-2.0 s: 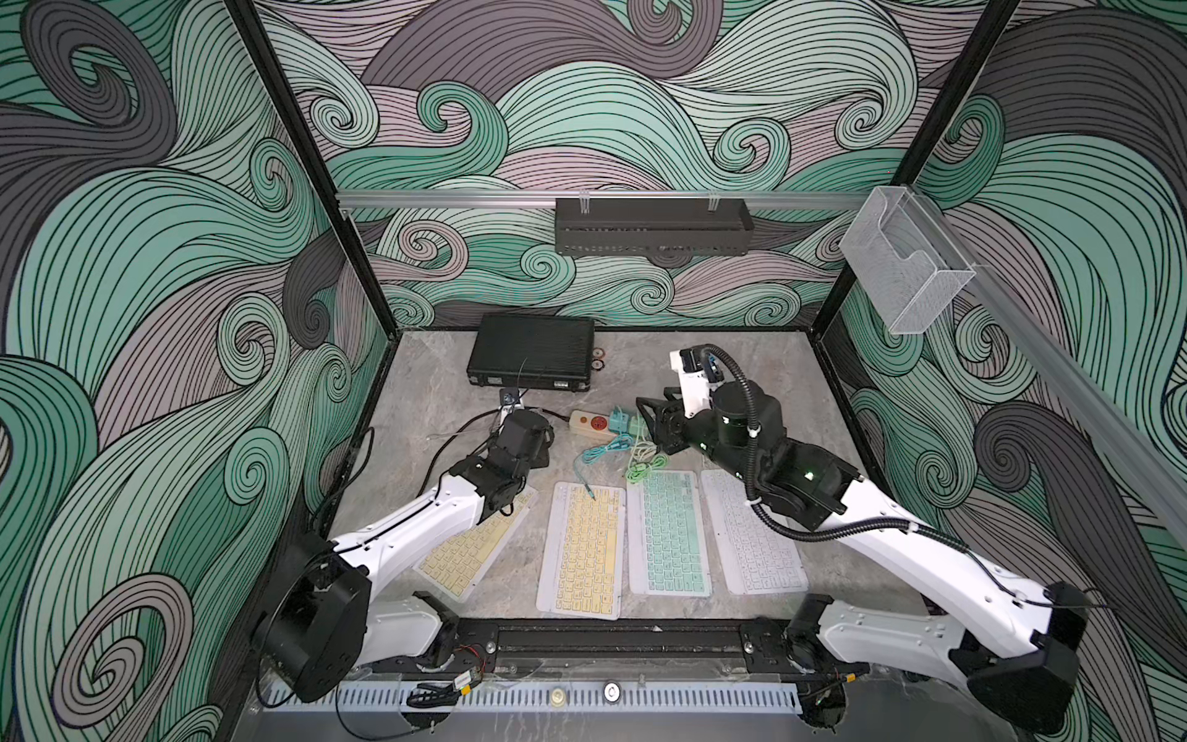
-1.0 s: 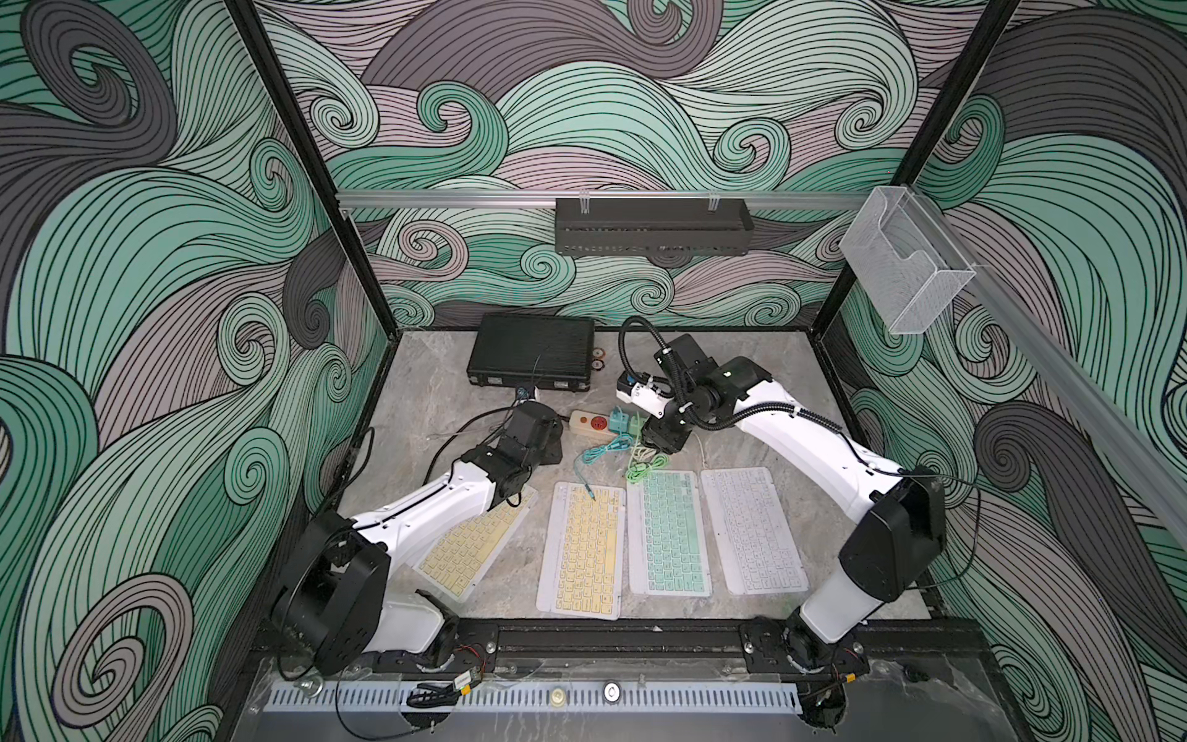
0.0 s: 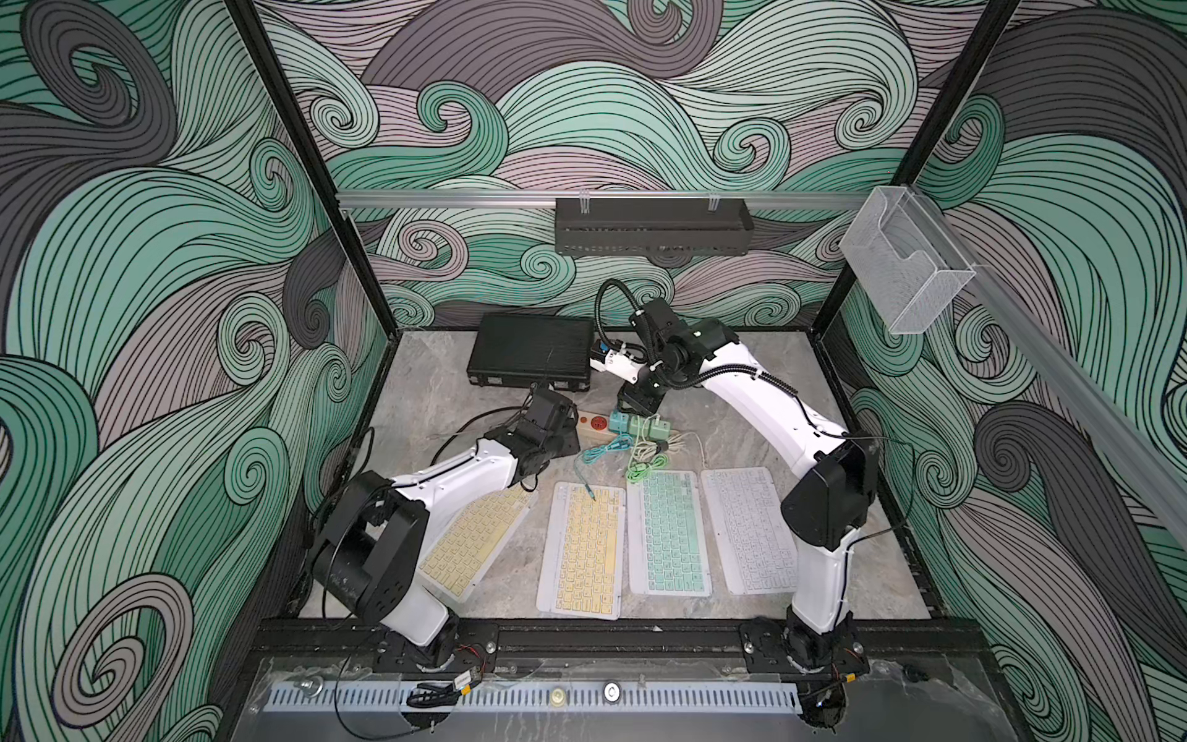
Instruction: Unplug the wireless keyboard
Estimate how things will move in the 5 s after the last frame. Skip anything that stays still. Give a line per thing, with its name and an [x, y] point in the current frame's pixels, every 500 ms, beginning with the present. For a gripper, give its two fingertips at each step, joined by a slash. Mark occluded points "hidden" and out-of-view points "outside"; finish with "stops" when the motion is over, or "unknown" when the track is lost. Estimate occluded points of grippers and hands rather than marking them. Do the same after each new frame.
robot's left gripper: [553, 436]/[574, 432] [552, 429]/[573, 427] [552, 431]/[573, 429] [558, 438]/[578, 435] [561, 437]/[580, 434] [563, 438]/[582, 435] [570, 438]/[586, 436] [574, 441]/[585, 439] [583, 437]/[590, 435] stops
robot's right gripper: [621, 410]/[629, 395] [608, 416]/[616, 400] [612, 426]/[620, 412] [611, 426]/[619, 410] [612, 433]/[621, 416] [613, 430]/[617, 421] stops

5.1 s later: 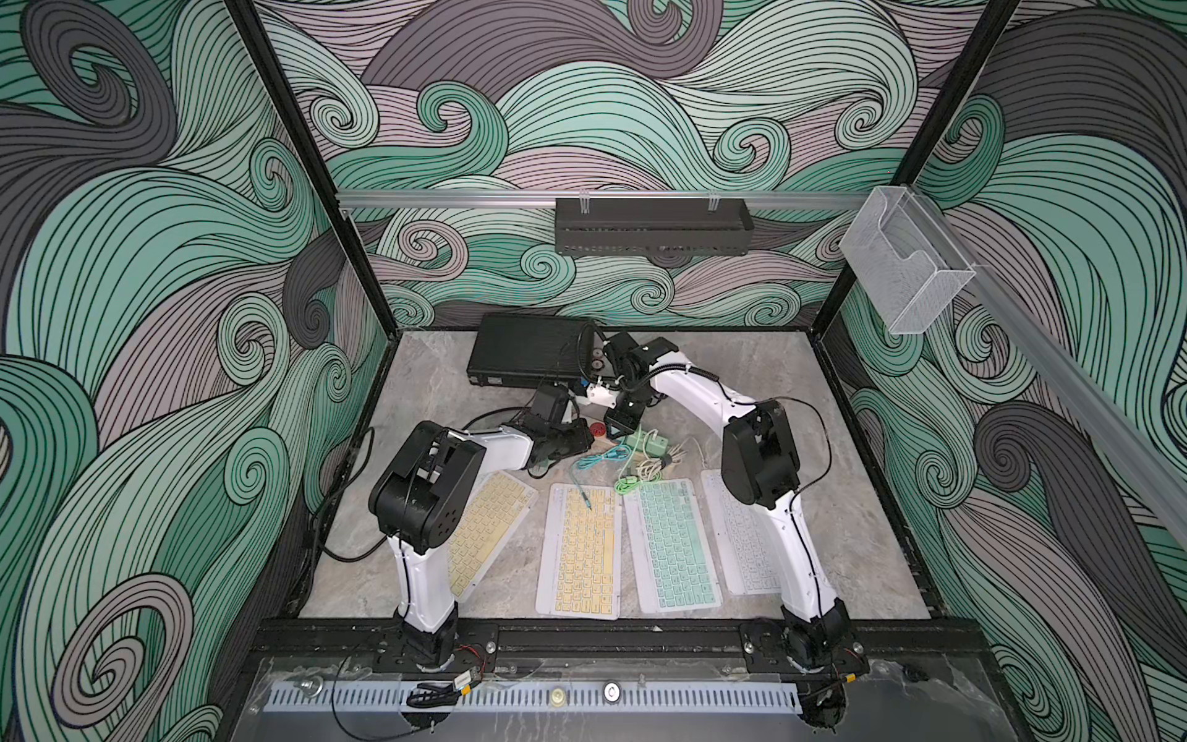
teal charger with cable: [619, 430] [618, 430] [613, 432] [612, 432] [612, 432] [612, 432] [612, 432] [611, 431] [609, 423] [610, 417] [616, 396]
robot's right gripper: [610, 437]/[614, 429] [608, 436]/[612, 427] [604, 439]/[608, 431] [604, 440]/[608, 431] [604, 441]/[607, 432] [604, 439]/[608, 431] [603, 440]/[607, 431] [604, 439]/[608, 430] [598, 422]/[602, 412] [596, 419]/[601, 410] [612, 381]/[620, 372]

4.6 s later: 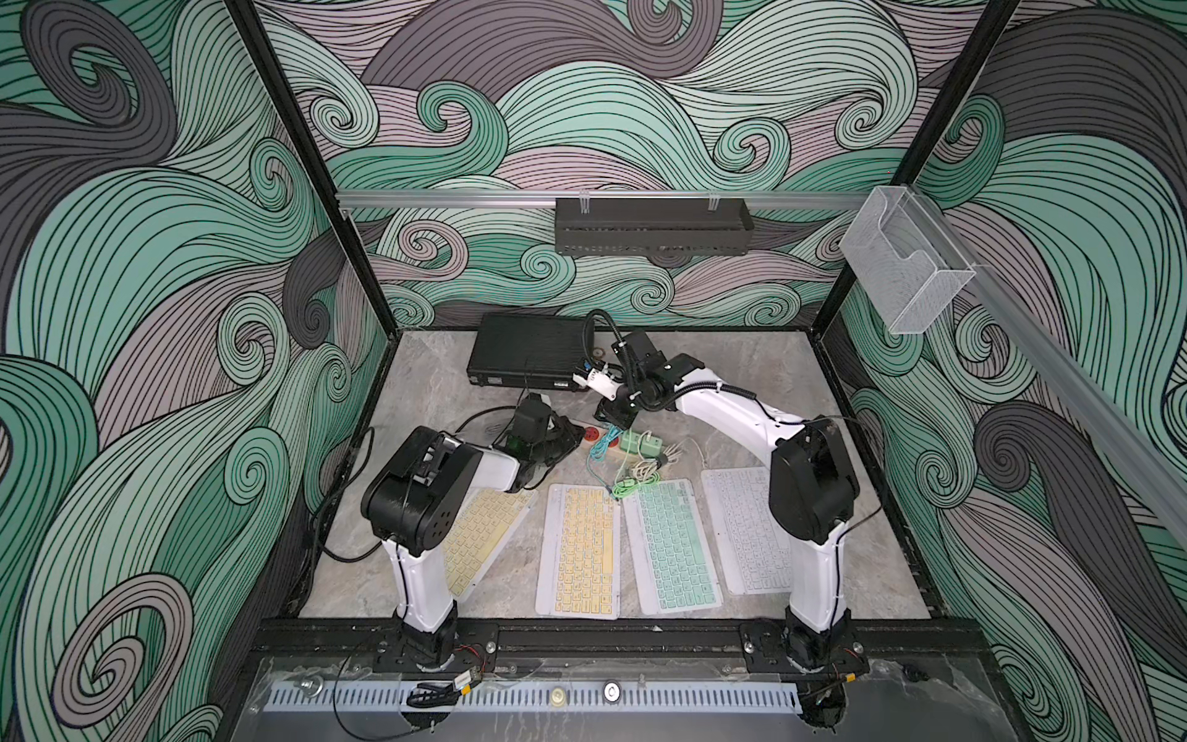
teal charger with cable: [610, 416] [618, 391] [623, 372] [622, 369] [616, 369] [601, 372] [582, 408] [560, 430] [556, 435] [563, 441] [565, 441]
robot's left gripper: [583, 433]/[585, 431] [586, 464]/[588, 462] [612, 455]/[614, 453] [629, 448]/[631, 446] [605, 433]/[608, 433] [512, 431]/[519, 429] [473, 447]/[486, 441] stops
robot's right gripper: [598, 416]/[603, 407] [614, 377]/[623, 368] [615, 371]/[624, 363] [615, 372]/[624, 363] [623, 358]/[634, 352] [613, 354]/[626, 350] [564, 391]/[576, 386] [546, 405]/[557, 401] [548, 414]/[559, 411] [560, 435]/[570, 432] [555, 433]/[572, 427]

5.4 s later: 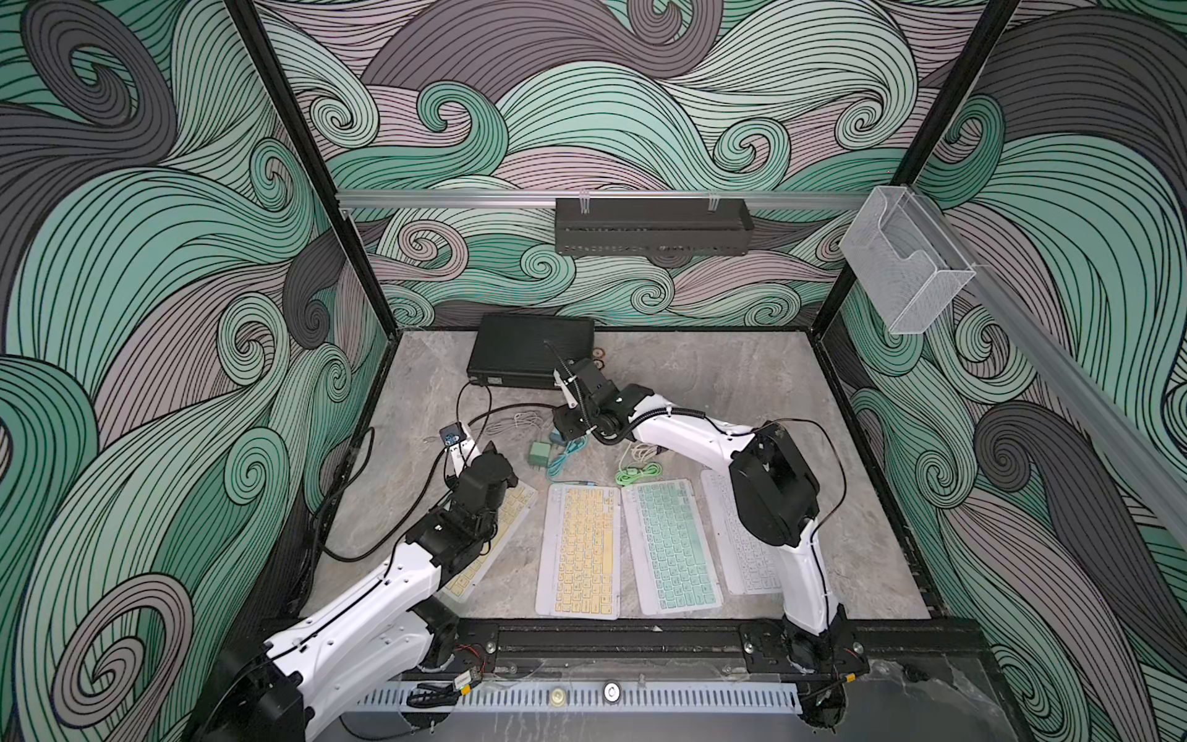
robot's left gripper: [479, 449]/[492, 444] [502, 442]/[515, 438] [521, 448]/[533, 444] stops
robot's right gripper: [556, 422]/[578, 413] [625, 437]/[648, 429] [667, 460]/[709, 465] [659, 477]/[699, 475] [622, 496]/[639, 492] [611, 487]/[628, 482] [618, 485]/[638, 480] [620, 502]/[639, 498] [612, 482]/[630, 479] [616, 480]/[634, 477] [618, 472]/[625, 471]

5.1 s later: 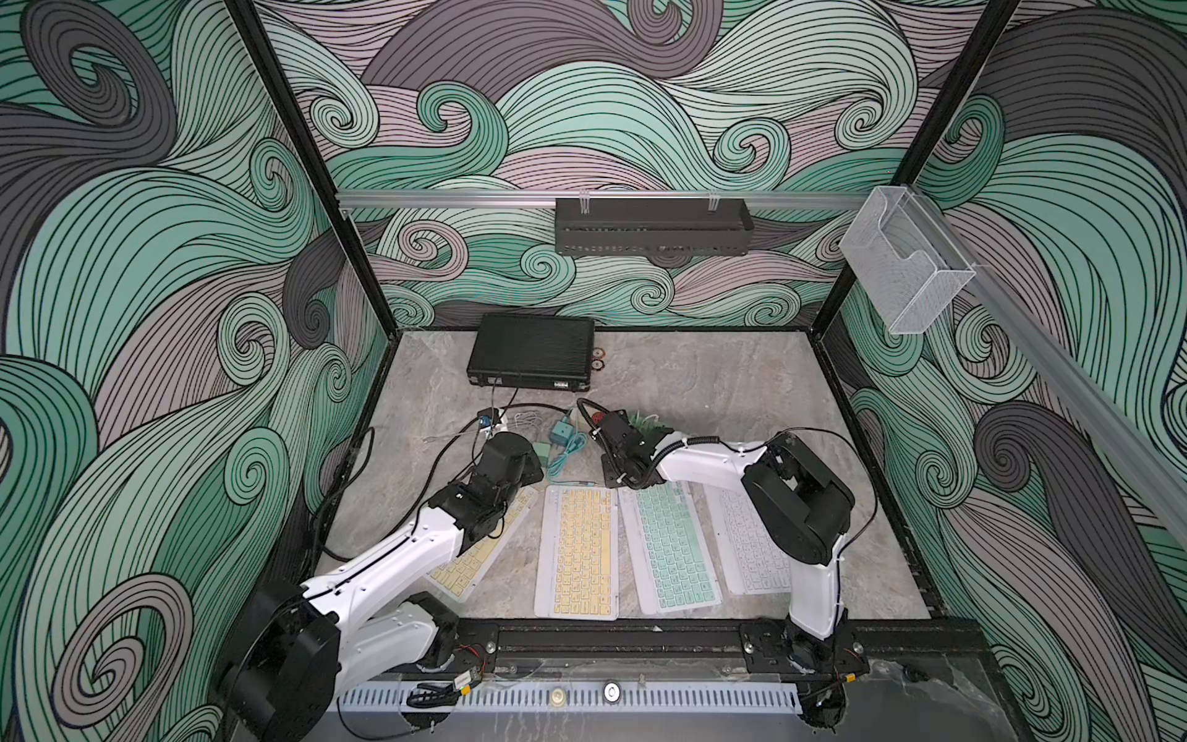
robot's left gripper: [519, 451]/[530, 447] [533, 453]/[544, 450] [571, 462]/[582, 458] [612, 490]/[626, 489] [622, 490]/[636, 488] [633, 493]/[646, 492] [647, 496]/[650, 496] stops
robot's right gripper: [620, 472]/[624, 471] [629, 466]/[631, 466] [631, 452]/[632, 452] [633, 448]/[634, 448] [633, 449]/[635, 449] [635, 448]/[636, 448] [635, 448]/[636, 449] [632, 447]/[639, 448] [635, 440]/[645, 443] stops

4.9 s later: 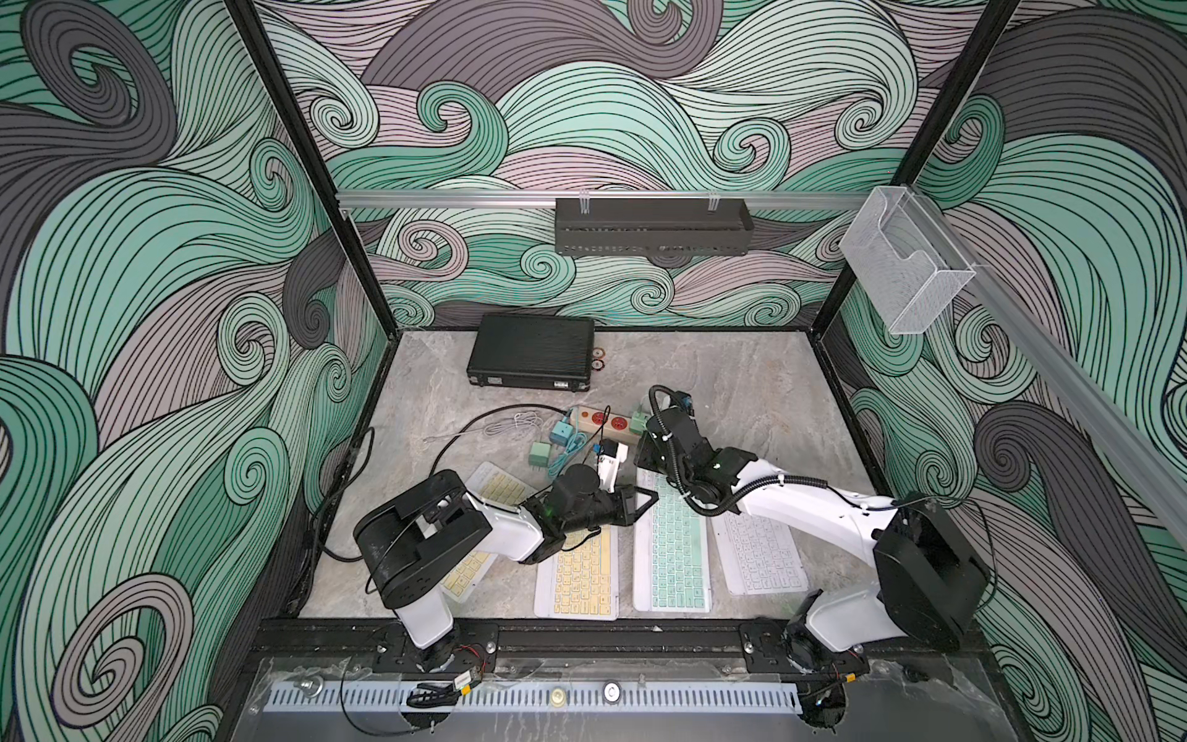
robot's right gripper: [641, 443]/[645, 444] [644, 437]/[648, 439] [646, 436]/[650, 437] [644, 438]/[648, 439] [644, 437]/[648, 438] [645, 437]/[648, 438] [645, 437]/[649, 438] [646, 437]/[649, 438] [646, 437]/[649, 438] [650, 436]/[653, 437] [662, 427]/[666, 428]

